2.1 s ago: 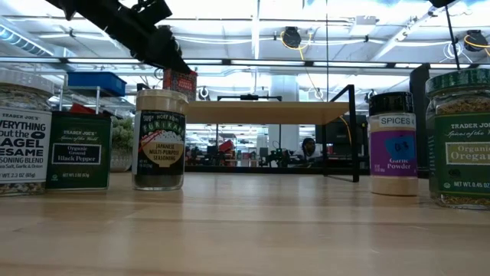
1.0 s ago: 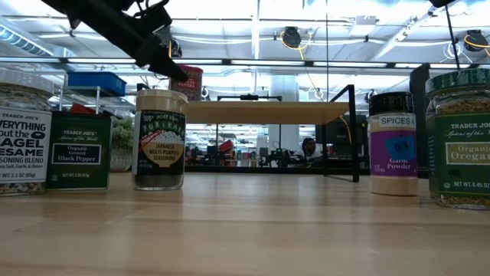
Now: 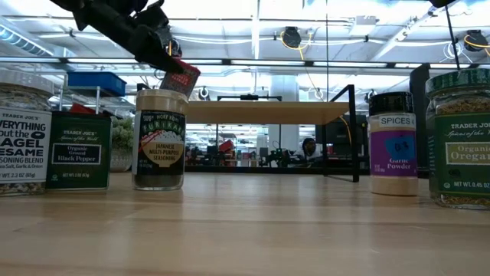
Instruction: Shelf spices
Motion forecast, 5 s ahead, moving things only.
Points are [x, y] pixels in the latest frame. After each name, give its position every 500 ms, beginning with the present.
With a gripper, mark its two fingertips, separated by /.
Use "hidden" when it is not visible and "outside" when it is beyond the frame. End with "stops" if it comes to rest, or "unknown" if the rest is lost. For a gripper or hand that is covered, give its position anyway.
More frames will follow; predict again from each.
robot's left gripper: [183, 73]/[181, 71] [187, 82]/[184, 80] [190, 74]/[188, 71] [185, 80]/[182, 77] [188, 77]/[184, 74] [191, 74]/[188, 70] [190, 51]/[185, 45] [166, 2]/outside outside [147, 13]/[138, 1] [169, 27]/[167, 18]

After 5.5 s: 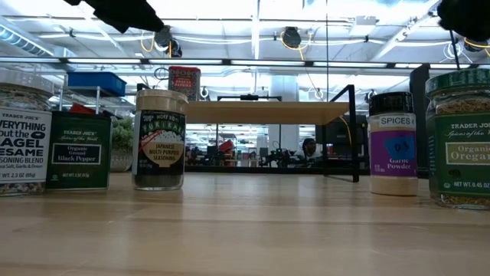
green-lidded oregano jar: [465, 139] [465, 139] [465, 139] [465, 139] [462, 138] [465, 114] [358, 0] hidden [243, 0] [237, 18] [231, 40]
robot's left gripper: [163, 28]/[154, 18] [167, 28]/[159, 18] [169, 26]/[161, 17] [170, 27]/[162, 18] [172, 22]/[165, 11] [174, 23]/[168, 13] [176, 16]/[172, 6] outside outside outside outside
robot's right gripper: outside/[444, 24] outside/[459, 50] outside/[444, 88] [486, 110]/[444, 132] [467, 129]/[443, 140] [478, 102]/[451, 122] outside outside outside outside/[242, 1] [233, 33]/[235, 39]

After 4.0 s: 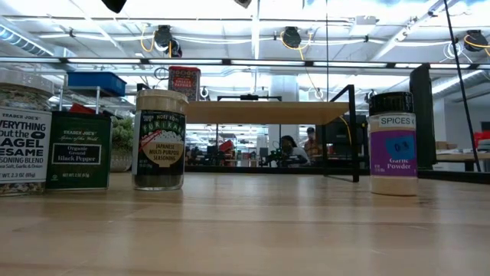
green-lidded oregano jar: [243, 0] [237, 18] [231, 40] [223, 66] [221, 73] [220, 76] [218, 78] stops
robot's left gripper: outside outside outside outside outside outside outside outside outside [163, 0]/outside outside
robot's right gripper: outside outside/[242, 1] [233, 33]/[235, 39] [224, 62]/[225, 69] [223, 64]/[224, 71] [222, 68]/[223, 75] [220, 72]/[221, 79] [217, 67]/[219, 75] [217, 58]/[219, 67] [246, 24]/[247, 33] outside

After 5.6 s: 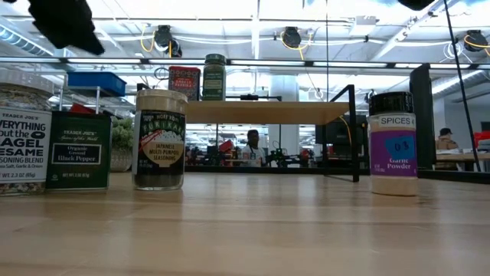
green black pepper tin: [79, 151] [79, 151] [79, 151] [78, 151] [80, 144] [91, 104] [103, 64] [135, 35] [196, 21] [246, 12] [257, 23]
everything bagel seasoning jar: [18, 133] [18, 133] [18, 133] [10, 133] [1, 133] stops
robot's left gripper: [103, 52]/[88, 26] [114, 83]/[105, 64] [111, 107]/[102, 95] [102, 128]/[92, 126] [95, 139]/[85, 139] [93, 139]/[86, 139] [101, 86]/[92, 81] [157, 11]/[151, 1] outside [247, 5]/[246, 0] [259, 20]/[258, 17]
robot's right gripper: outside outside/[362, 1] outside/[362, 0] outside/[363, 0] outside outside outside/[364, 2] outside/[365, 4] outside/[366, 10] [308, 2]/[310, 7] [291, 0]/[291, 9]

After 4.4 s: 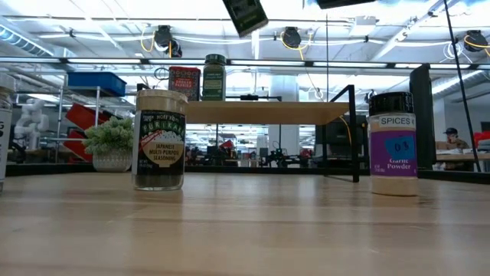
green black pepper tin: [244, 10] [255, 21] [264, 26] [264, 28] [264, 28] [265, 32] [268, 43] [273, 56] [273, 72] [266, 84] [269, 86]
robot's left gripper: outside [257, 21]/[256, 17] [265, 14]/[264, 11] [264, 19]/[263, 16] [264, 20]/[263, 17] [265, 21]/[265, 16] [250, 7]/[254, 4] outside [223, 2]/outside [226, 4]/outside [226, 5]/outside
robot's right gripper: [318, 3]/[320, 8] outside/[294, 5] [281, 19]/[280, 27] [269, 27]/[270, 32] [268, 30]/[268, 33] [268, 32]/[268, 35] [273, 52]/[274, 54] [278, 61]/[278, 63] [279, 72]/[279, 76] [269, 87]/[270, 90] [270, 89]/[272, 93]

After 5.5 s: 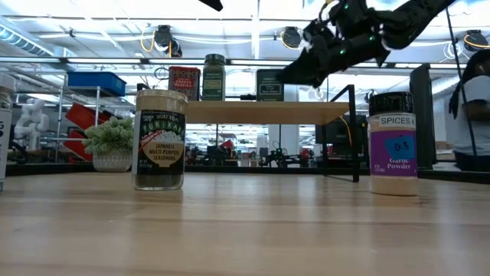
purple-labelled garlic powder bottle: [393, 144] [393, 144] [393, 144] [393, 144] [393, 144] [393, 144] [390, 144] [389, 143] [372, 107] [354, 50] [348, 36]
robot's left gripper: [222, 9]/outside [184, 33]/[177, 23] [152, 51]/[140, 41] outside [300, 53]/[308, 42] [311, 48]/[319, 31] [310, 45]/[316, 26] [303, 54]/[306, 37] [295, 62]/[303, 49] [310, 46]/[325, 28] [324, 44]/[342, 23]
robot's right gripper: [275, 78]/[276, 82] [299, 53]/[297, 59] [321, 42]/[314, 53] [371, 46]/[361, 57] [453, 78]/[427, 94] [408, 146]/[396, 139] [379, 148]/[370, 141] [364, 141]/[363, 137] [352, 112]/[353, 113] [332, 25]/[332, 37] [329, 14]/[328, 27]

